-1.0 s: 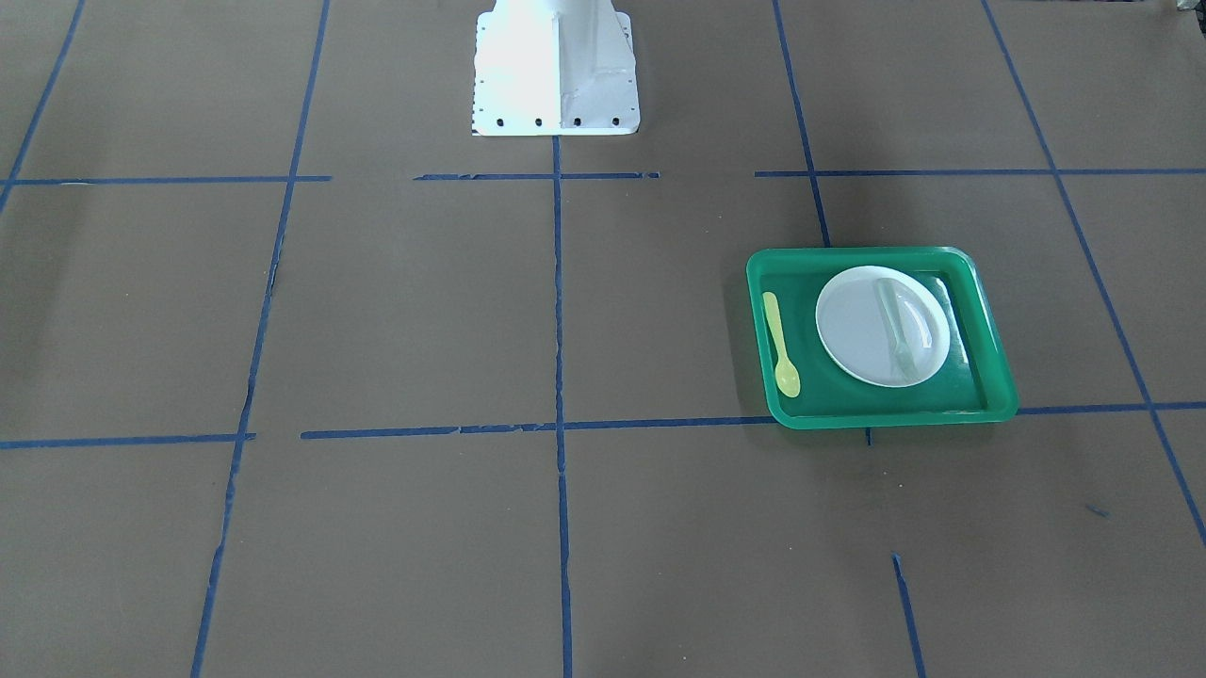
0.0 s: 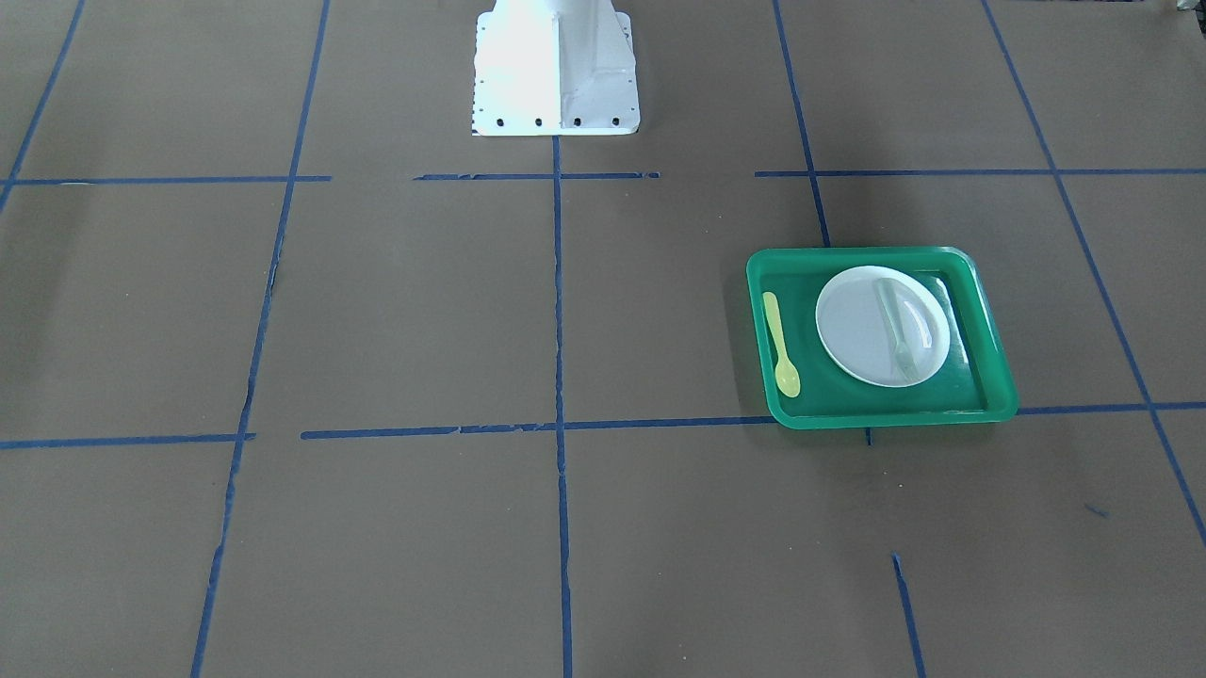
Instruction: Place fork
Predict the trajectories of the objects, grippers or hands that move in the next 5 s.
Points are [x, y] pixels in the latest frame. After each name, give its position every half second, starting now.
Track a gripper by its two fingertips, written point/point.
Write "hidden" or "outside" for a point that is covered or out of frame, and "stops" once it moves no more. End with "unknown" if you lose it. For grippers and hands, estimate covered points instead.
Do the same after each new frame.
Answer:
pale green plastic fork: [897, 330] [897, 330] [897, 330] [897, 330] [897, 330] [897, 330] [897, 330] [897, 330] [897, 330] [911, 330] [947, 333]
robot's left gripper: outside outside/[1170, 251] [1096, 307]/[1025, 297] [993, 317]/[930, 313] [949, 324]/[891, 322] [930, 325]/[877, 322] [920, 324]/[874, 322] [909, 326]/[878, 324] [895, 324]/[884, 324] [896, 323]/[885, 323] [946, 324]/[935, 324]

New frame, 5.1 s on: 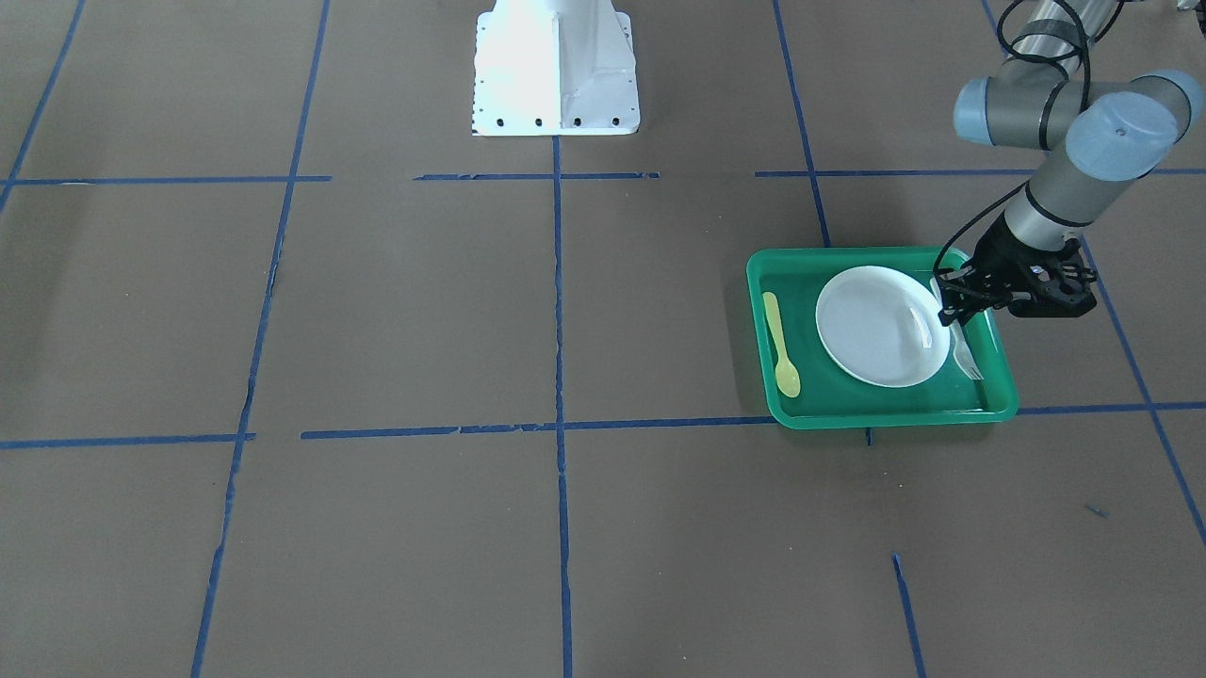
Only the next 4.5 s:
robot's left gripper: [962, 322]/[951, 322] [978, 320]/[967, 319] [973, 320]/[961, 319] [993, 317]/[947, 315] [1028, 305]/[969, 301] [1149, 287]/[1081, 277] outside outside outside outside

